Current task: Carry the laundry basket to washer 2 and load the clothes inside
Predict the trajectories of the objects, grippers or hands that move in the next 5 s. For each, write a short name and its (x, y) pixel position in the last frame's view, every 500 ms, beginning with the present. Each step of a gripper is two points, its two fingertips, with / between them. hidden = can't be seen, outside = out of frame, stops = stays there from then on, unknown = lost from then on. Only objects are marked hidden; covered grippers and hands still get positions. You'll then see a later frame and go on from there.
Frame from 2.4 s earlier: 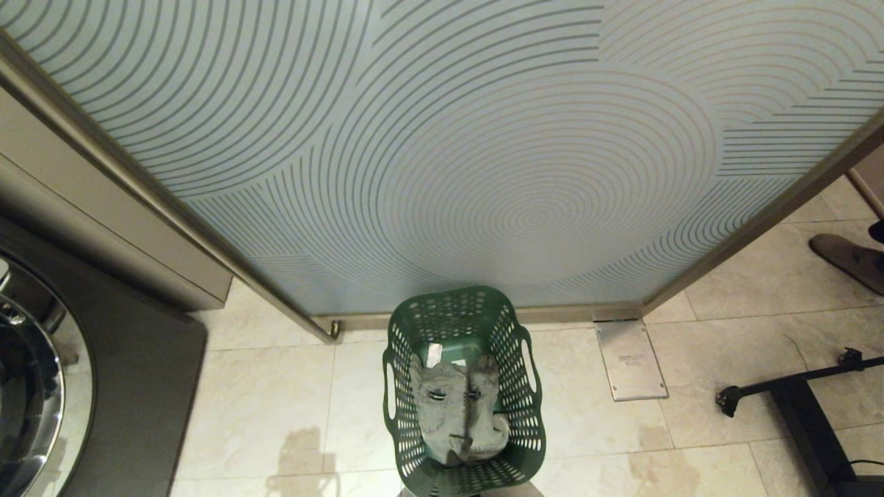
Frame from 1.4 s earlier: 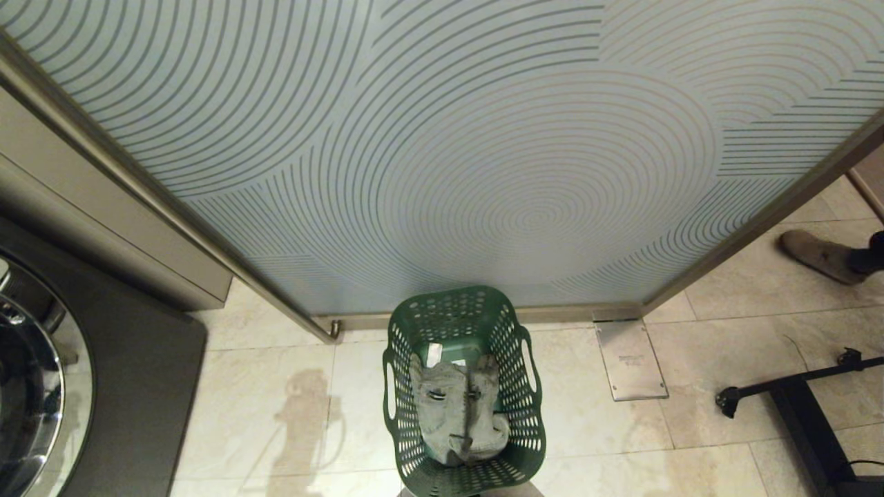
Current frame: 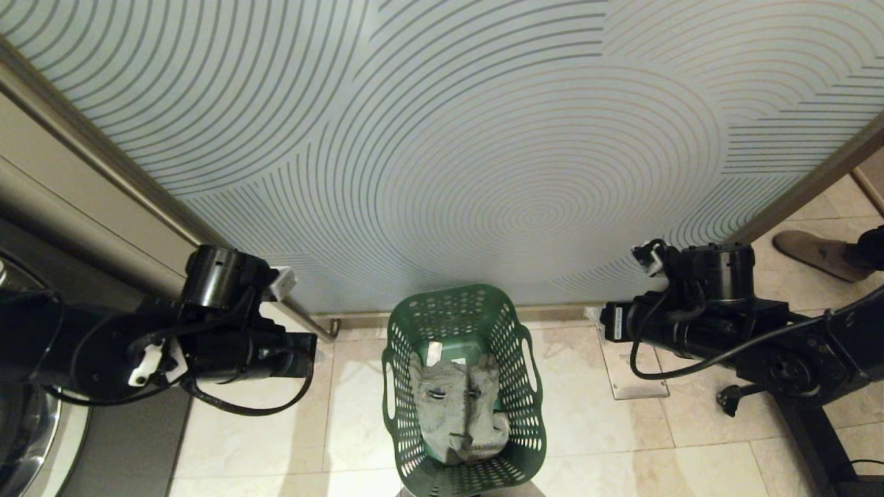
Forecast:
robot's left gripper: (291, 347)/(313, 350) (308, 373)/(356, 377) (333, 376)/(385, 382) (345, 376)/(395, 381) (354, 372)/(402, 375) (355, 376)/(402, 379) (352, 382)/(399, 385) (357, 389)/(402, 392) stops
robot's right gripper: (586, 303)/(605, 303) (552, 312)/(590, 313) (524, 307)/(566, 308) (495, 313)/(538, 313) (483, 316)/(527, 317) (481, 328)/(525, 328) (479, 349)/(525, 347) (483, 365)/(529, 362) (487, 372)/(534, 369) stops

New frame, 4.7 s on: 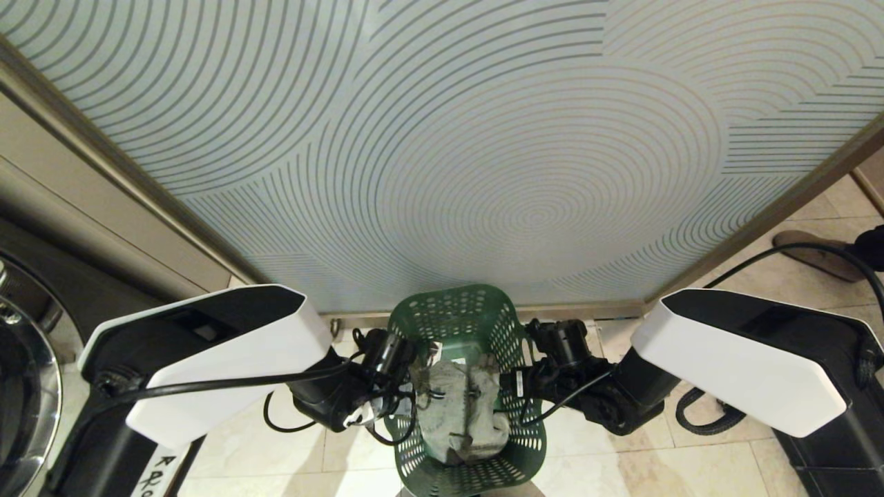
green laundry basket: (464, 392) (464, 392) (464, 392) (464, 392) (463, 392) (461, 390) (457, 384) (447, 384) (437, 387) stops
robot's left gripper: (360, 392)/(405, 396) (361, 392)/(406, 396) (361, 392)/(406, 396) (361, 392)/(406, 396) (382, 393)/(386, 393) (382, 393)/(386, 393) (383, 386)/(387, 386) (369, 389)/(373, 390) (352, 393)/(356, 393) (344, 398)/(349, 398) (339, 403)/(344, 404)
robot's right gripper: (490, 373)/(537, 371) (490, 375)/(537, 372) (490, 376)/(537, 373) (490, 376)/(537, 373) (510, 375)/(519, 374) (512, 373)/(516, 372) (505, 354)/(508, 354) (493, 356)/(497, 356) (487, 362)/(492, 361) stops

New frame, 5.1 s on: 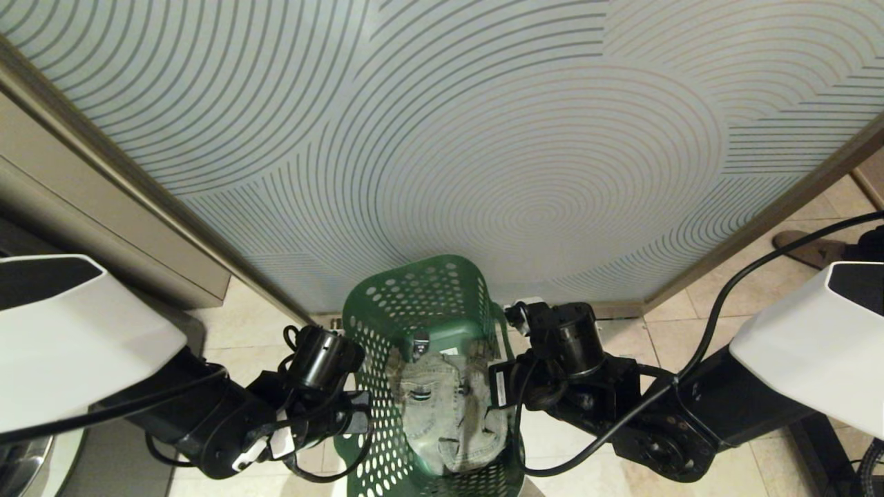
green laundry basket: (431, 391) (432, 391) (432, 391) (433, 392) (433, 395) (434, 399) (434, 406) (434, 412) (435, 419) (436, 426) (437, 431)

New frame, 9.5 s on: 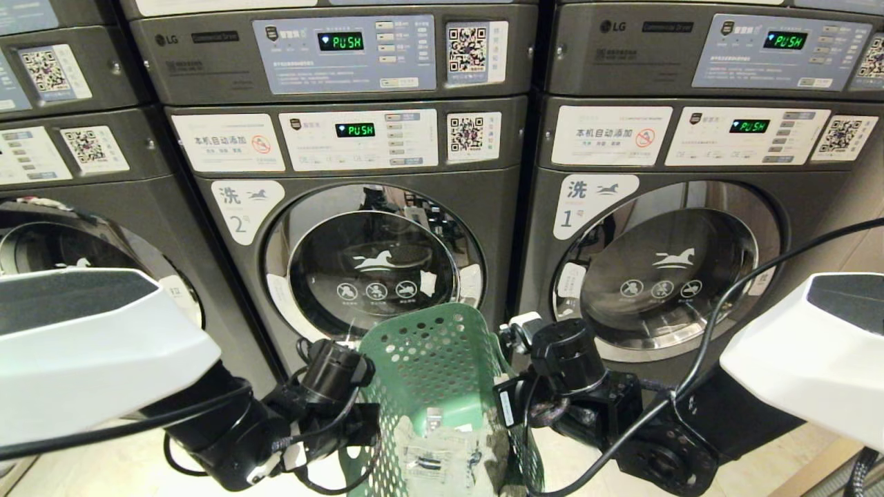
green laundry basket: (439, 447) (452, 435) (464, 423) (470, 416) (476, 411) (481, 406) (483, 401) (485, 396) (488, 388) (491, 381) (494, 379)
robot's left gripper: (346, 413)/(350, 413) (350, 412)/(354, 412) (368, 396)/(373, 396) (385, 379)/(390, 379) (397, 368)/(401, 369) (403, 367)/(407, 368) (406, 367)/(410, 367) (412, 366)/(416, 367) (418, 364)/(421, 365) (424, 362)/(428, 363) (427, 361)/(431, 362)
robot's right gripper: (493, 375)/(498, 374) (510, 363)/(515, 362) (522, 362)/(526, 361) (523, 369)/(527, 368) (527, 360)/(531, 359) (532, 363)/(537, 361) (534, 362)/(538, 361) (539, 359)/(543, 358) (541, 358)/(545, 356) (544, 363)/(548, 362) (545, 367)/(549, 366)

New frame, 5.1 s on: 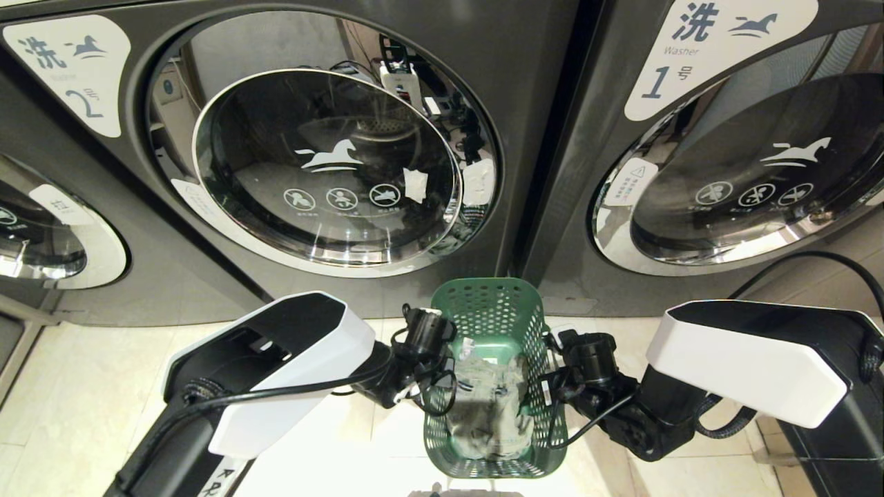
robot's left gripper: (427, 361)/(431, 362) (428, 362)/(432, 362) (430, 362)/(434, 363) (422, 361)/(440, 366) (411, 356)/(449, 367) (403, 343)/(447, 355) (390, 338)/(423, 345) (359, 333)/(361, 333) (233, 368)/(236, 368) (125, 450)/(129, 450) outside
robot's right gripper: (545, 368)/(549, 367) (548, 366)/(552, 365) (548, 367)/(552, 366) (539, 370)/(560, 365) (532, 370)/(570, 360) (534, 349)/(582, 338) (562, 340)/(595, 332) (613, 337)/(615, 336) (718, 367)/(721, 366) (837, 427)/(841, 427) outside

